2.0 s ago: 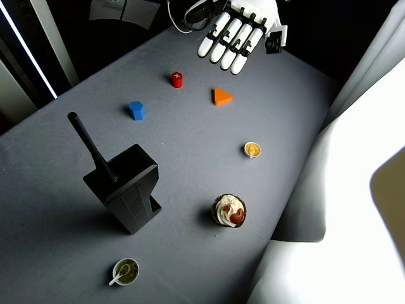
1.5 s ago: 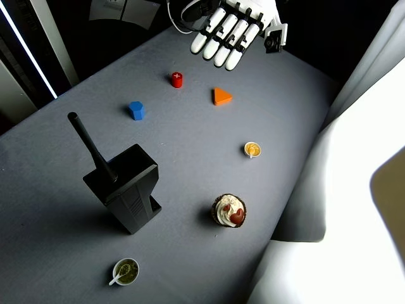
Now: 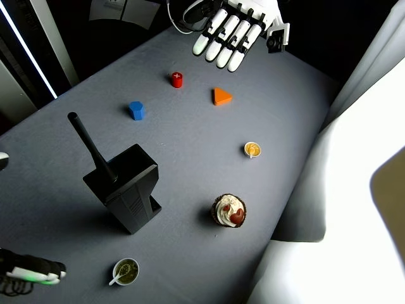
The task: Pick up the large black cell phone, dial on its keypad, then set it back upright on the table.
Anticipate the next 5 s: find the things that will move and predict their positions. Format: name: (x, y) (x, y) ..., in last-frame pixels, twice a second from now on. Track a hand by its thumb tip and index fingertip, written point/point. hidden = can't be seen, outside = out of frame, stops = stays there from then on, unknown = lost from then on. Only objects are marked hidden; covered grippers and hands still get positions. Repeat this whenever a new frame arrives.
large black cell phone: (124, 182) (124, 182) (124, 182) (124, 182) (124, 182) (124, 182) (122, 179) (118, 174) (115, 166) (115, 154) (127, 142)
left robot hand: (7, 159)/(64, 269) (34, 171)/(91, 277) (57, 164)/(116, 258) (71, 165)/(132, 256) (85, 160)/(150, 247) (96, 151)/(165, 230) (104, 146)/(172, 206) (107, 147)/(165, 177) (103, 142)/(160, 157) (100, 128)/(164, 142) (110, 113)/(180, 126)
right robot hand: (188, 20)/(196, 54) (189, 20)/(196, 54) (188, 20)/(195, 54) (188, 19)/(194, 52) (188, 18)/(195, 51) (188, 18)/(195, 50) (189, 18)/(196, 50) (189, 18)/(197, 51) (192, 24)/(195, 51) (200, 36)/(194, 54) (217, 63)/(195, 70)

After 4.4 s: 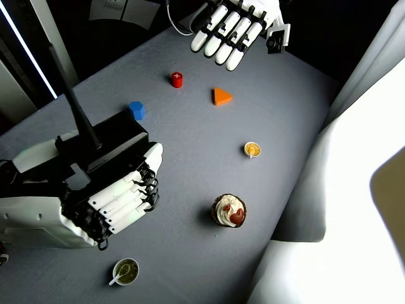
large black cell phone: (113, 157) (125, 144) (137, 133) (149, 120) (158, 109) (158, 108) (159, 109) (160, 108) (160, 110) (160, 113) (151, 119)
left robot hand: (98, 131)/(160, 146) (108, 115)/(178, 128) (120, 106)/(188, 117) (133, 93)/(199, 100) (142, 82)/(208, 86) (141, 81)/(207, 86) (142, 81)/(209, 86) (143, 80)/(208, 85) (143, 82)/(208, 87) (140, 84)/(209, 90) (126, 94)/(202, 99)
right robot hand: (196, 30)/(193, 51) (217, 60)/(196, 66) (215, 79)/(191, 86) (206, 96)/(180, 101) (199, 111)/(170, 115) (197, 116)/(167, 121) (203, 114)/(176, 123) (215, 110)/(190, 123) (200, 114)/(173, 123) (195, 104)/(167, 112) (193, 70)/(167, 78)

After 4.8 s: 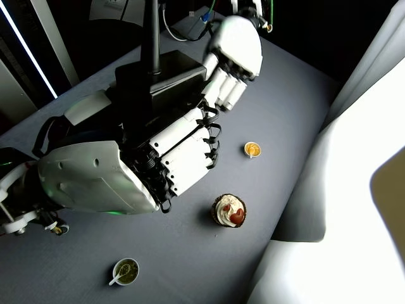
large black cell phone: (159, 111) (139, 132) (141, 137) (143, 140) (148, 136) (152, 138) (157, 140) (158, 147) (156, 151) (151, 153) (149, 155)
left robot hand: (136, 82)/(211, 88) (111, 111)/(189, 117) (114, 120)/(189, 124) (118, 125)/(190, 128) (124, 119)/(192, 123) (131, 120)/(196, 125) (137, 121)/(199, 128) (139, 126)/(199, 137) (139, 129)/(197, 142) (135, 130)/(192, 144) (134, 132)/(189, 148)
right robot hand: (208, 84)/(184, 95) (171, 50)/(141, 53) (172, 51)/(145, 60) (175, 51)/(161, 78) (194, 47)/(213, 128) (225, 60)/(236, 129) (257, 72)/(259, 130) (257, 76)/(258, 131) (255, 80)/(256, 132) (257, 82)/(256, 134) (246, 84)/(261, 139)

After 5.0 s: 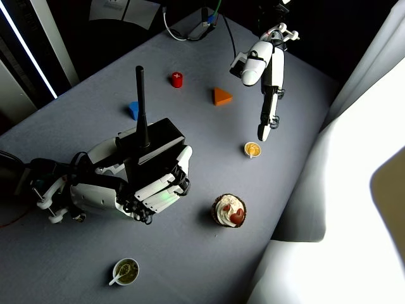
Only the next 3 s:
left robot hand: (134, 132)/(189, 148) (134, 130)/(189, 145) (135, 131)/(188, 148) (146, 129)/(193, 155) (143, 123)/(198, 178) (126, 153)/(170, 194) (107, 191)/(133, 206)
right robot hand: (246, 84)/(261, 139) (250, 75)/(267, 137) (254, 70)/(271, 133) (256, 68)/(273, 131) (256, 68)/(273, 131) (253, 69)/(270, 131) (251, 71)/(266, 132)

